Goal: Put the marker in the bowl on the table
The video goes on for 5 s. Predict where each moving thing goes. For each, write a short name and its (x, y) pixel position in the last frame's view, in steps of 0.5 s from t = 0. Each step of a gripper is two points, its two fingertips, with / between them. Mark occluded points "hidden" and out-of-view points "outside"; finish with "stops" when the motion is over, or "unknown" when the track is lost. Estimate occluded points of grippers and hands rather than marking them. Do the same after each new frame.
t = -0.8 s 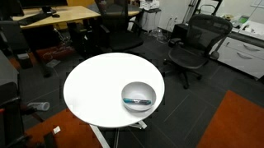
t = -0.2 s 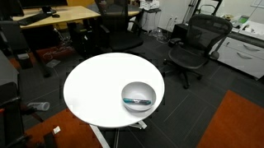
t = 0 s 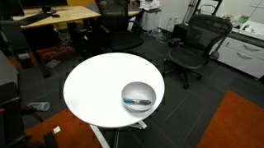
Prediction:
teal marker: (137, 102) (137, 102) (137, 102) (137, 102) (137, 102) (137, 102) (137, 102) (137, 102) (137, 101) (137, 100) (127, 89)
gripper: (30, 66)/(23, 59) (69, 57)/(62, 50) (105, 65)/(100, 54) (124, 83)/(120, 69) (133, 92)/(129, 77) (138, 101)/(134, 86) (142, 104)/(138, 90) (145, 108)/(141, 93) (146, 106)/(144, 96) (146, 102)/(146, 99) (146, 90)/(145, 87)

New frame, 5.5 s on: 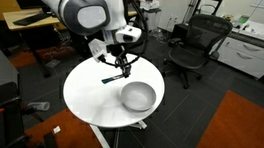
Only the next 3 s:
teal marker: (115, 78) (103, 78) (90, 79) (78, 80) stops
gripper: (128, 77)/(127, 75) (104, 75)/(103, 74) (92, 75)/(91, 74) (88, 77)/(87, 76) (88, 79)/(86, 77) (90, 75)/(85, 69) (86, 68)/(79, 61)

